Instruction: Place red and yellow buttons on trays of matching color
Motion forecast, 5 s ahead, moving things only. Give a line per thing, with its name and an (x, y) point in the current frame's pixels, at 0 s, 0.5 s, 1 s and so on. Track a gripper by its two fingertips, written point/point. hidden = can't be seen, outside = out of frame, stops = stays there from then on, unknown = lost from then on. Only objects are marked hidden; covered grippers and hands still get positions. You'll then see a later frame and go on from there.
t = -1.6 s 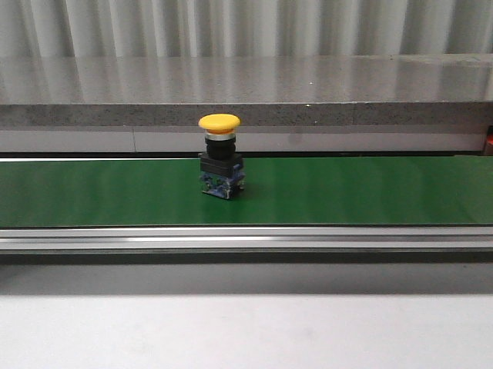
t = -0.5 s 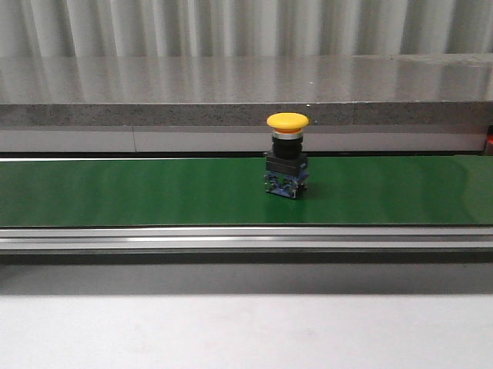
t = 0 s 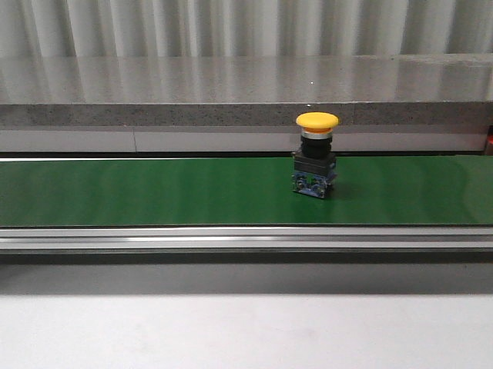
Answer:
yellow push button: (315, 155) (344, 155) (373, 155) (403, 155) (436, 154) (466, 154) hidden hidden hidden hidden hidden

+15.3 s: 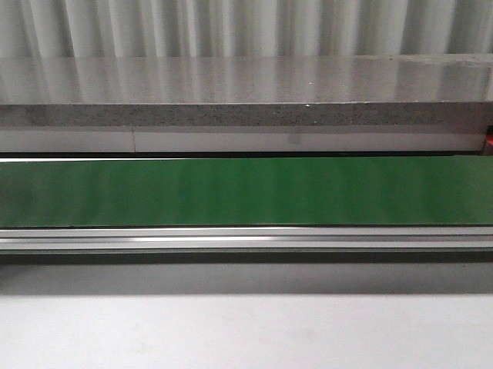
red push button: hidden hidden (5, 165) (19, 164) (41, 161) (68, 160) (98, 160) (126, 159) (155, 159) (183, 159) (213, 159)

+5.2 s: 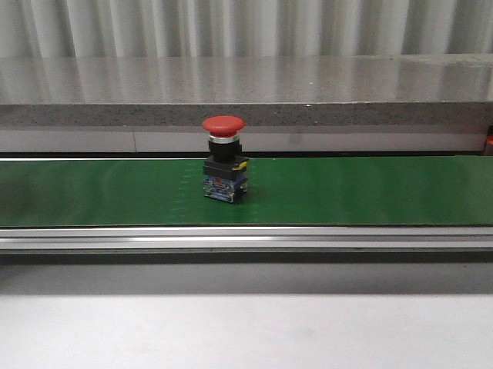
red push button: (225, 159) (254, 159) (284, 158) (314, 158) (344, 158) (374, 158) (405, 158) (435, 157) (454, 122) hidden hidden
yellow push button: hidden (4, 174) (11, 166) (32, 161) (58, 161) (86, 160) (115, 160) (145, 159) (174, 159) (204, 159) (233, 159)
black gripper: outside outside outside outside outside outside outside (413, 145)/(481, 139) (431, 121)/(475, 118) outside outside

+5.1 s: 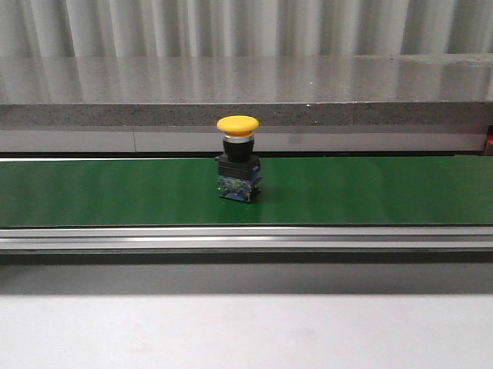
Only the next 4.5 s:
yellow push button: (239, 159) (269, 159) (299, 158) (329, 158) (359, 158) (386, 158) (417, 158) (450, 157) (478, 157) hidden

